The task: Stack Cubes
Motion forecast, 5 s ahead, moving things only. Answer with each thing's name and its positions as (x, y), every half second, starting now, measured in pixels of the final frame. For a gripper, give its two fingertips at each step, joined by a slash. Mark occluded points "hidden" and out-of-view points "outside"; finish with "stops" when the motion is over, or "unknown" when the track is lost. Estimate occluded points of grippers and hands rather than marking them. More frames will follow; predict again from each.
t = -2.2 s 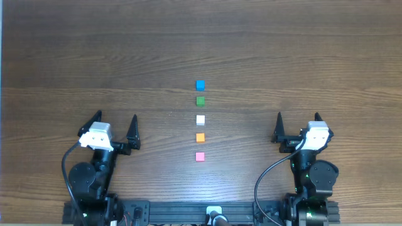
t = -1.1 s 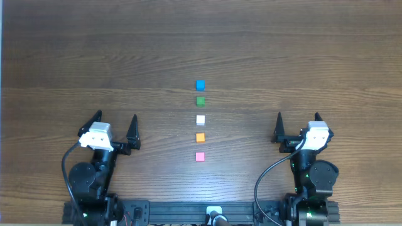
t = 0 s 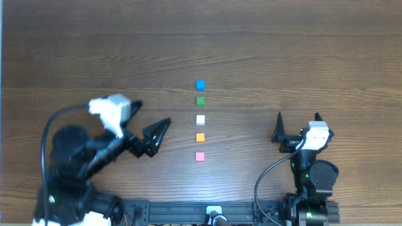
robot's left gripper: (139, 102)/(165, 119) (189, 130)/(218, 133) (185, 154)/(213, 147) (186, 163)/(214, 157) (185, 158)/(213, 157) (188, 158)/(208, 158) (194, 156)/(211, 156) (198, 157)/(207, 157) (198, 158)/(205, 158) (205, 133)/(212, 132) (197, 116)/(204, 116)

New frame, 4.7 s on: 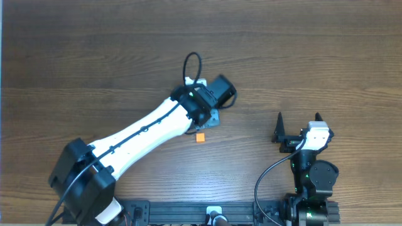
robot's left gripper: (199, 120)/(206, 119) (197, 117)/(203, 117) (199, 117)/(205, 117) (199, 118)/(205, 118) (199, 119)/(205, 119) (191, 120)/(213, 119) (195, 136)/(217, 135) (194, 140)/(212, 138) (195, 142)/(207, 140) (199, 142)/(204, 141) (200, 129)/(206, 129)

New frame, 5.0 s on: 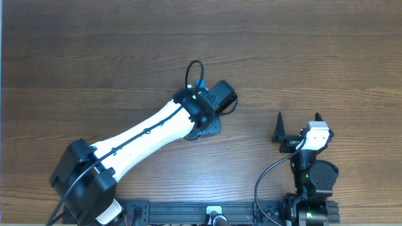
robot's left gripper: (200, 129)/(206, 129) (198, 111)/(204, 111) (198, 116)/(204, 116) (200, 117)/(206, 117) (200, 118)/(206, 118) (199, 119)/(205, 119) (199, 119)/(205, 119) (199, 119)/(205, 119) (196, 120)/(209, 119) (193, 108)/(222, 105) (166, 70)/(197, 61)

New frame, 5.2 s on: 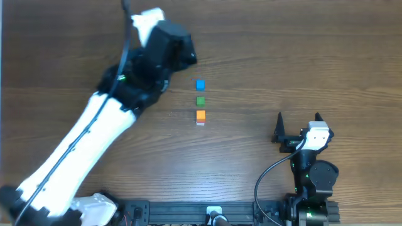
robot's left gripper: (154, 52)/(188, 43) (98, 22)/(138, 17) (57, 77)/(98, 75) (82, 108)/(119, 111) (93, 106)/(128, 111) (102, 112)/(135, 116) stops
robot's right gripper: (280, 113)/(315, 113) (280, 113)/(315, 113) (280, 113)/(315, 113) (280, 113)/(315, 113) (280, 113)/(315, 113) (280, 113)/(315, 113) (280, 113)/(315, 113) (282, 111)/(318, 110) (295, 101)/(337, 99) (296, 48)/(336, 52) (232, 76)/(262, 77)

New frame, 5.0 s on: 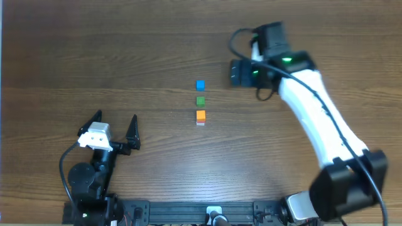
robot's right gripper: (232, 76)/(262, 77) (193, 90)/(221, 87) (187, 98)/(214, 95) (189, 104)/(215, 101) (195, 102)/(206, 101) (197, 102)/(204, 101) (197, 99)/(201, 98) (199, 87)/(204, 87) (199, 108)/(204, 107) (197, 113)/(202, 113) (197, 112)/(202, 112)

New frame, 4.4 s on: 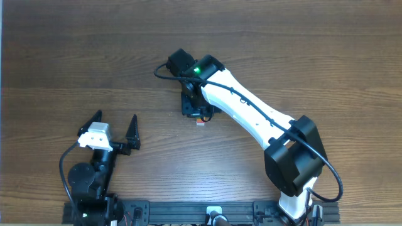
robot's right gripper: (198, 113)/(202, 113) (197, 113)/(202, 112) (197, 111)/(201, 111) (198, 112)/(202, 111) (200, 112)/(204, 112) (199, 112)/(204, 111) (200, 112)/(204, 112) (187, 113)/(216, 111) (186, 94)/(217, 92) (189, 94)/(216, 89) (185, 89)/(212, 85)

